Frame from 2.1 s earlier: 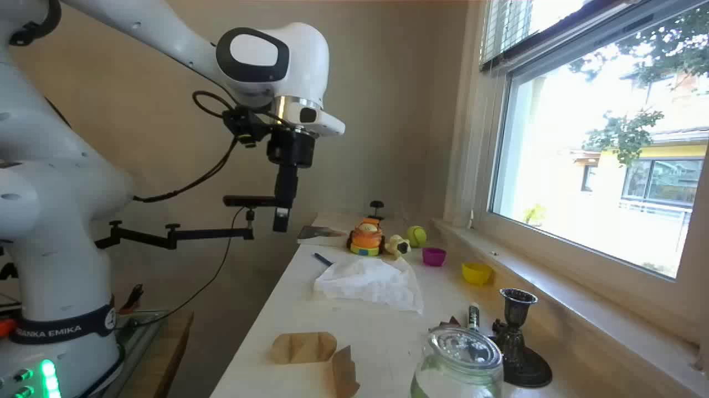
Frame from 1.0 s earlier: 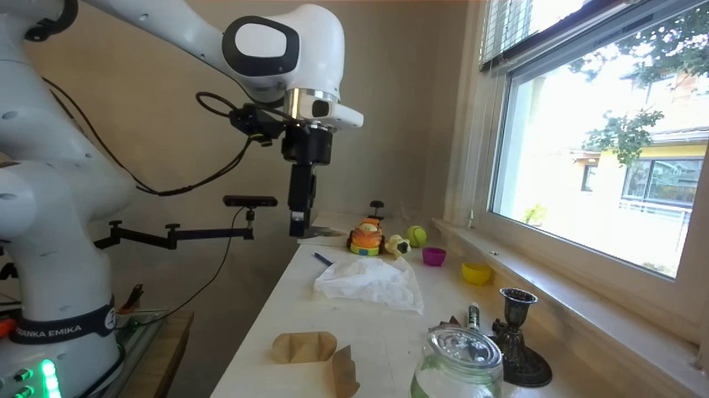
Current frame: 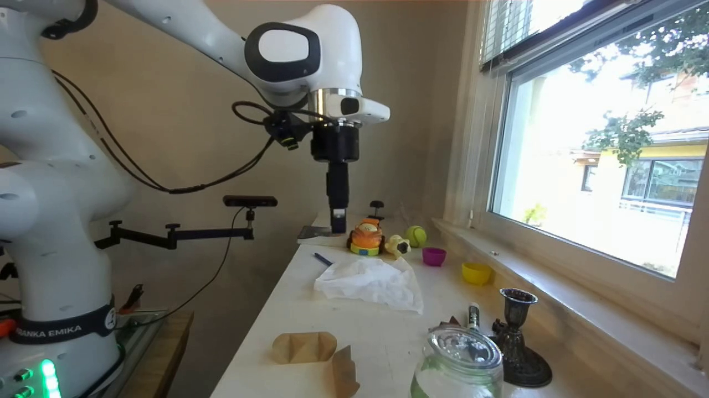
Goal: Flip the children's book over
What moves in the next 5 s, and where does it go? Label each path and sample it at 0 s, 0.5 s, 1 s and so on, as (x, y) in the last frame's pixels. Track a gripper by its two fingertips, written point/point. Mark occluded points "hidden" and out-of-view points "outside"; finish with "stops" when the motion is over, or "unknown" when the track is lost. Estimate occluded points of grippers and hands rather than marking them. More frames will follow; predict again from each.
gripper: (340, 233)/(338, 227) (368, 232)/(358, 224) (376, 224)/(359, 216) (373, 220)/(349, 213) (375, 221)/(344, 215) (364, 227)/(324, 219) (362, 228)/(321, 219) (361, 228)/(321, 219) (348, 223)/(313, 216) (341, 222)/(307, 217) (342, 223)/(309, 221)

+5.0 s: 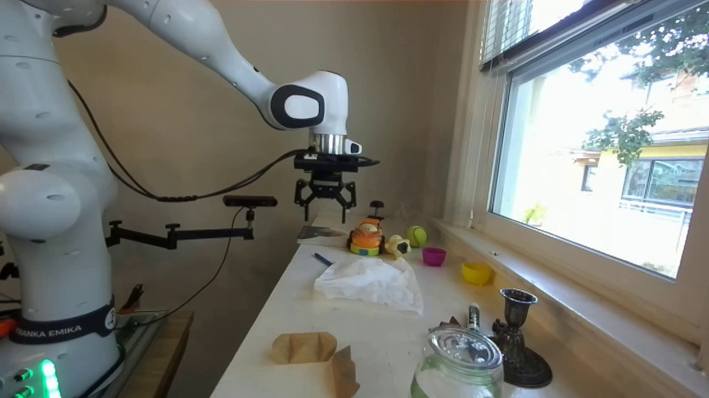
gripper: (342, 223)/(309, 221) (345, 217)/(313, 221) (348, 199)/(320, 211) (347, 201)/(319, 212) (347, 205)/(319, 217) (342, 205)/(314, 216) (333, 204)/(306, 214) (329, 205)/(302, 216) (323, 209)/(296, 219) (317, 216)/(289, 226) (316, 219)/(289, 230)

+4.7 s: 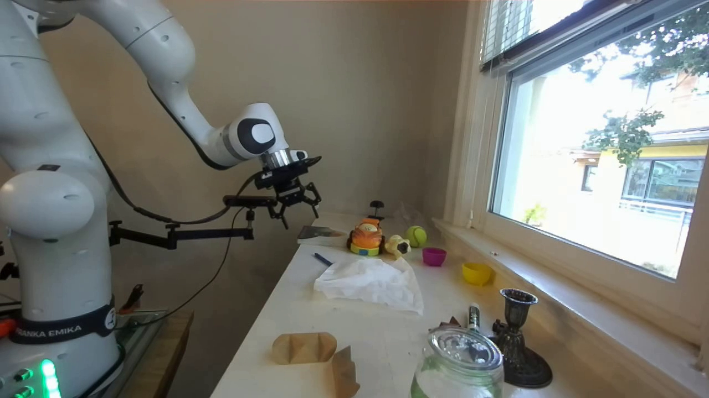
children's picture book: (327, 235) (327, 235) (327, 235) (327, 235) (328, 235) (328, 235) (328, 235) (327, 233) (327, 230) (335, 221) (342, 215)
gripper: (316, 217)/(289, 227) (315, 220)/(289, 232) (315, 225)/(288, 238) (318, 227)/(292, 241) (314, 235)/(300, 242) (310, 237)/(301, 242) (310, 236)/(301, 240) (305, 230)/(297, 234) (304, 223)/(297, 226) (316, 207)/(309, 211) (324, 199)/(320, 201)

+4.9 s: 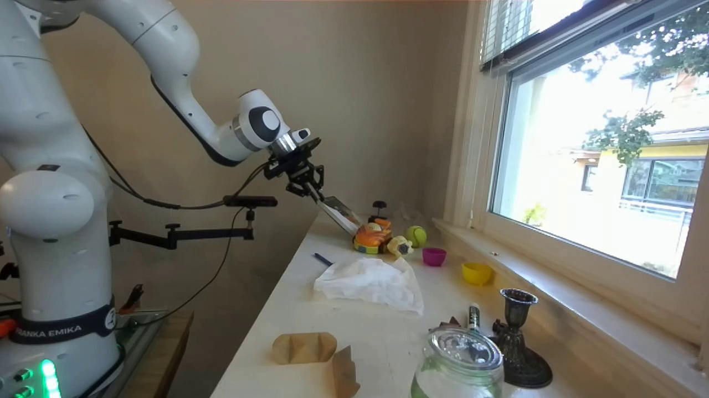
children's picture book: (341, 216) (347, 212) (352, 208) (354, 205) (353, 202) (349, 201) (343, 199) (332, 198) (328, 205) (333, 211) (341, 217)
gripper: (323, 199)/(318, 201) (333, 196)/(328, 198) (341, 190)/(337, 192) (346, 182)/(342, 184) (348, 174)/(343, 176) (344, 164)/(339, 166) (339, 166)/(334, 167) (333, 161)/(328, 162) (330, 168)/(325, 168) (331, 177)/(327, 176) (337, 185)/(332, 184)

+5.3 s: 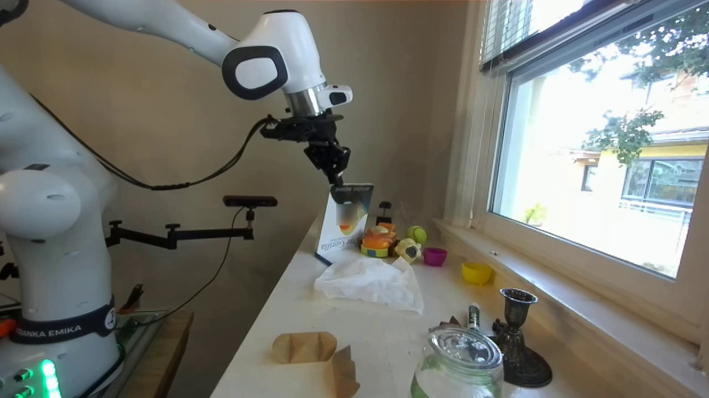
children's picture book: (345, 218) (348, 219) (348, 219) (347, 218) (345, 217) (344, 217) (343, 218) (346, 217) (351, 211) (355, 206) (357, 203)
small cream plush dog: (408, 251) (408, 251) (408, 251) (409, 251) (409, 251) (409, 251) (410, 251) (414, 251) (420, 250) stops
small purple cup: (434, 256) (434, 256) (434, 256) (435, 256) (435, 256) (435, 256) (436, 256) (440, 256) (448, 256) stops
dark blue pen: (325, 261) (325, 261) (325, 261) (325, 261) (325, 261) (325, 261) (323, 261) (318, 262) (311, 263) stops
gripper: (339, 186)/(335, 185) (341, 188)/(337, 187) (340, 188)/(337, 186) (337, 188)/(334, 186) (333, 188)/(329, 186) (332, 187)/(329, 185) (332, 186)/(329, 185) (336, 182)/(332, 182) (346, 171)/(342, 171) (354, 161)/(349, 161) (362, 158)/(357, 159)

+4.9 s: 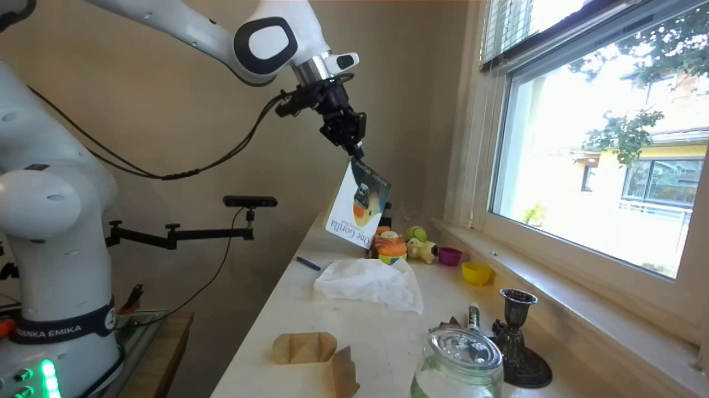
children's picture book: (358, 203) (354, 202) (350, 200) (341, 193) (328, 196) (330, 199) (333, 203) (333, 234) (333, 240) stops
gripper: (361, 158)/(356, 159) (363, 160)/(359, 161) (356, 160)/(352, 160) (345, 152)/(341, 153) (338, 160)/(333, 160) (345, 165)/(341, 165) (353, 173)/(348, 173) (340, 198)/(335, 197) (337, 203)/(332, 202) (341, 202)/(327, 200) (343, 202)/(326, 199)

